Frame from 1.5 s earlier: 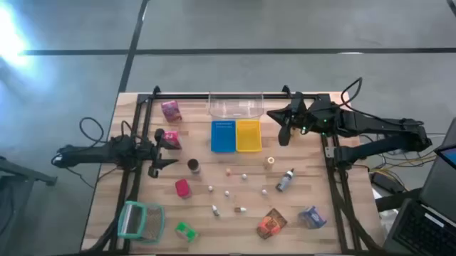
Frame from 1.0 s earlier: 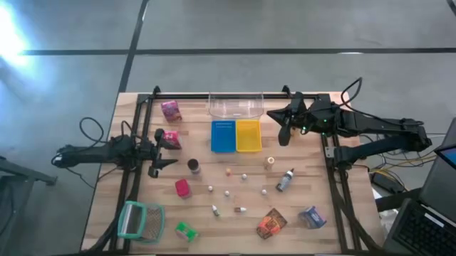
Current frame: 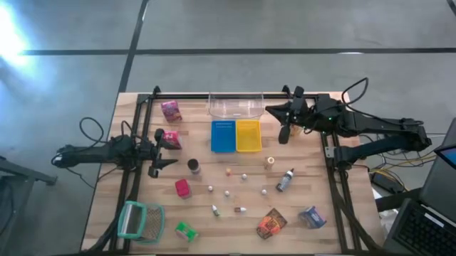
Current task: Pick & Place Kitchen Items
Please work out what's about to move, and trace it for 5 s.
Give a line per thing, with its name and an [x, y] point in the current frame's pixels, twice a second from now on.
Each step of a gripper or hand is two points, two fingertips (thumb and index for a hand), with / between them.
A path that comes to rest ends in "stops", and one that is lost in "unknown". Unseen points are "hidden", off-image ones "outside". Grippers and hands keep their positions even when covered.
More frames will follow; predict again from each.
robot's right gripper: [265, 109]/[265, 109] [272, 106]/[273, 104] [289, 110]/[299, 103] [294, 114]/[307, 107] [292, 116]/[303, 110] [289, 118]/[302, 111] [290, 117]/[303, 110] [294, 121]/[305, 114] [292, 126]/[304, 117] [292, 130]/[302, 123] [289, 130]/[297, 125]

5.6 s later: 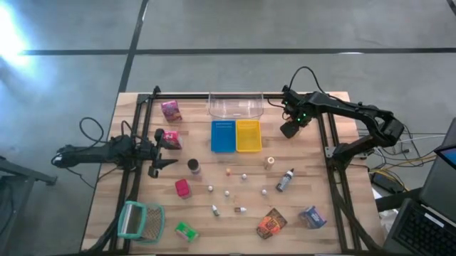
yellow carton: [295, 127] [281, 102] [261, 87] [253, 90] [247, 97] stops
human hand: outside outside [287, 252]/[291, 242] [280, 250]/[281, 237] [271, 247]/[269, 231] [269, 245]/[267, 228] [269, 243]/[267, 225] [272, 246]/[271, 229] [275, 250]/[276, 235] outside outside
robot's right gripper: [291, 130]/[296, 126] [281, 107]/[286, 102] [260, 91]/[263, 85] [250, 95]/[251, 89] [250, 102]/[250, 96] [250, 105]/[250, 99] [250, 105]/[250, 97] [251, 99]/[252, 88] [252, 89]/[254, 78] [256, 98]/[259, 88] [259, 115]/[262, 107]

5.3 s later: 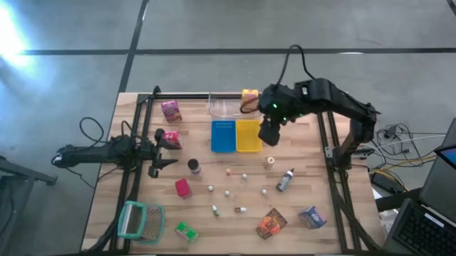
blue carton: [312, 218] [312, 218] [312, 218] [312, 218] [312, 218] [312, 218] [312, 218] [312, 218] hidden hidden [301, 216]
robot's right gripper: [261, 126]/[264, 119] [264, 158]/[268, 149] [275, 186]/[281, 181] [286, 205]/[294, 200] [312, 228]/[321, 223] [314, 232]/[326, 224] [315, 230]/[328, 220] [311, 228]/[324, 218] [308, 224]/[318, 217] [307, 226]/[312, 222] [301, 221]/[306, 216]

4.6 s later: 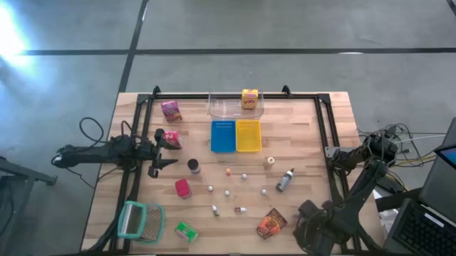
blue carton: hidden [294, 206] [265, 154] [253, 110] [252, 99] [251, 100] [250, 104] stops
robot's right gripper: [304, 225]/[309, 221] [297, 214]/[302, 209] [267, 158]/[271, 152] [259, 118]/[261, 111] [258, 104]/[259, 98] [255, 105]/[256, 100] [253, 112]/[253, 107] [252, 114]/[252, 108] [251, 113]/[251, 108] [250, 112]/[251, 103] [251, 102]/[253, 94]

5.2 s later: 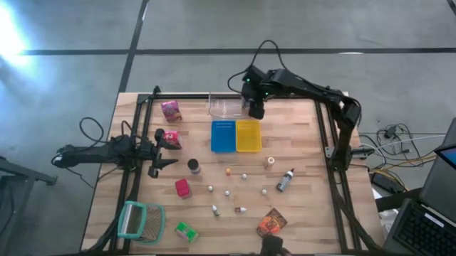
robot's right gripper: [251, 106]/[253, 98] [248, 110]/[249, 104] [248, 111]/[249, 101] [249, 107]/[250, 97] [269, 105]/[272, 98] [297, 113]/[297, 112] [310, 121]/[310, 121] [310, 125]/[311, 123] [315, 127]/[317, 122] [317, 127]/[320, 121] [317, 128]/[320, 120]

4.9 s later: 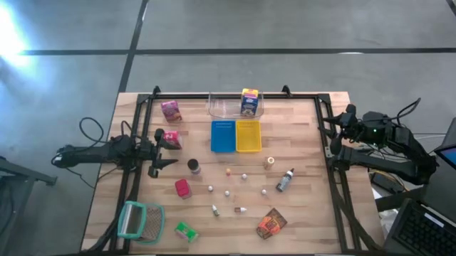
robot's left gripper: [182, 151]/[180, 162] [182, 151]/[180, 162] [182, 151]/[180, 162] [182, 151]/[180, 162] [181, 150]/[179, 160] [182, 151]/[178, 163] [193, 169]/[184, 183] [196, 192]/[185, 206] [196, 209]/[185, 222] [190, 218]/[180, 233] [190, 220]/[180, 235]

